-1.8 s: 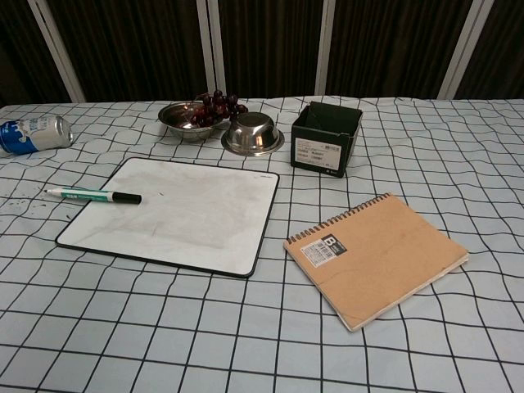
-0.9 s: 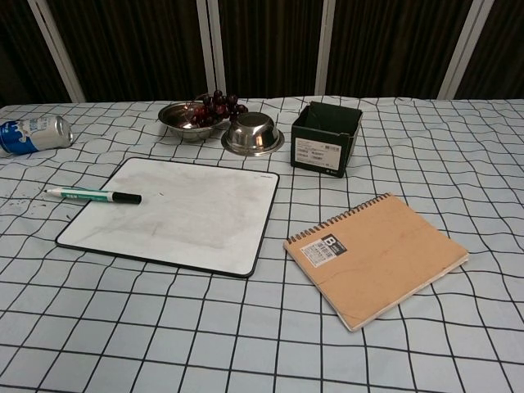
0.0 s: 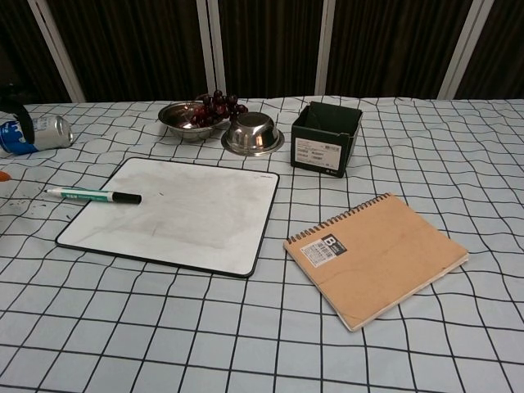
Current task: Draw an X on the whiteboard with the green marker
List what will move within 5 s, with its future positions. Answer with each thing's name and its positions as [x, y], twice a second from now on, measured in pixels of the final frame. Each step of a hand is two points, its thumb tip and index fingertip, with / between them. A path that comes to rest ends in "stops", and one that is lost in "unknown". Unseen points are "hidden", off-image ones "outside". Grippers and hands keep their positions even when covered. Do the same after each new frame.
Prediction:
green marker with black cap: [93, 195] [93, 195] [93, 195] [93, 196] [116, 173] [164, 151] [218, 148] [234, 159] [228, 168] [185, 153] [168, 118]
robot hand with orange thumb: [10, 177]/[31, 142] [75, 192]/[88, 170] [97, 202]/[108, 184] [98, 205]/[106, 190] [120, 181]/[124, 166] [168, 156]/[166, 140] [224, 150]/[216, 132] [240, 161]/[232, 143] [234, 170]/[229, 154] [191, 155]/[186, 140] [174, 118]/[168, 101]

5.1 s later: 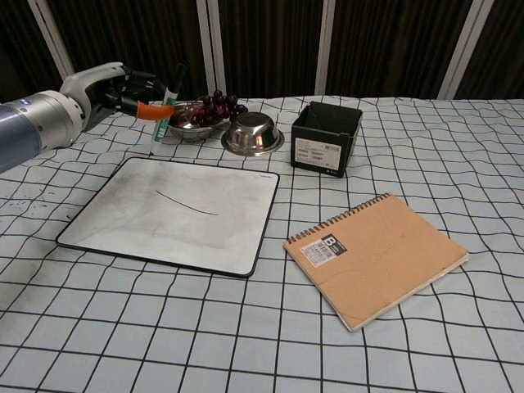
green marker with black cap: [166, 110] [204, 133] [227, 148] [213, 159] [180, 166] [184, 146] [228, 151] [240, 154] [241, 165] [254, 94] [181, 135]
robot hand with orange thumb: [173, 110]/[165, 93] [210, 135]/[203, 119] [233, 149]/[226, 133] [221, 159]/[216, 145] [189, 167]/[184, 152] [192, 146]/[187, 131] [236, 151]/[230, 137] [247, 155]/[242, 140] [248, 167]/[244, 152] [262, 96]/[255, 79] [186, 139]/[190, 121]

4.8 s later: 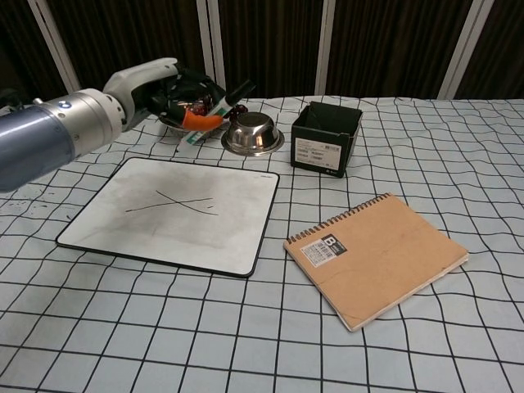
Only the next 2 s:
green marker with black cap: [215, 117] [132, 162] [87, 192] [94, 198] [94, 198]
robot hand with orange thumb: [221, 120]/[224, 100] [135, 168]/[139, 152] [82, 199]/[98, 166] [59, 197]/[88, 127] [25, 189]/[52, 106]

